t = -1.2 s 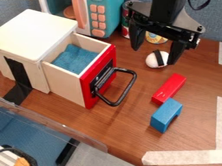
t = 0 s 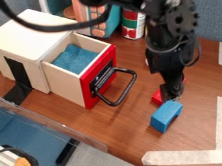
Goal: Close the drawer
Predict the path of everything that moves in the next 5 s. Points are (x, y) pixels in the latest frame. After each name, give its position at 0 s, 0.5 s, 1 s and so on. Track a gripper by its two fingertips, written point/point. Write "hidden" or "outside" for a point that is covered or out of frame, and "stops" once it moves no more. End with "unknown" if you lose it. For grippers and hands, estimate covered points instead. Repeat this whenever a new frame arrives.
red-fronted wooden drawer: (81, 69) (81, 69) (81, 69) (81, 69) (81, 69) (81, 69) (78, 67) (74, 65) (68, 63) (58, 58) (52, 55)
black robot gripper: (166, 100)/(170, 71) (160, 114)/(167, 84) (160, 118)/(168, 87) (147, 122)/(156, 91) (135, 125)/(144, 95) (128, 131)/(137, 100) (125, 130)/(133, 99) (122, 127)/(129, 96) (115, 122)/(120, 92) (100, 117)/(105, 88) (91, 120)/(99, 90)

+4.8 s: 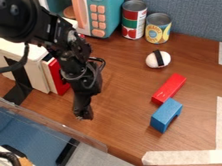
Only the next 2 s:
black robot gripper: (90, 119)/(97, 89) (94, 122)/(101, 92) (98, 125)/(105, 95) (103, 122)/(110, 93) (108, 114)/(115, 86)

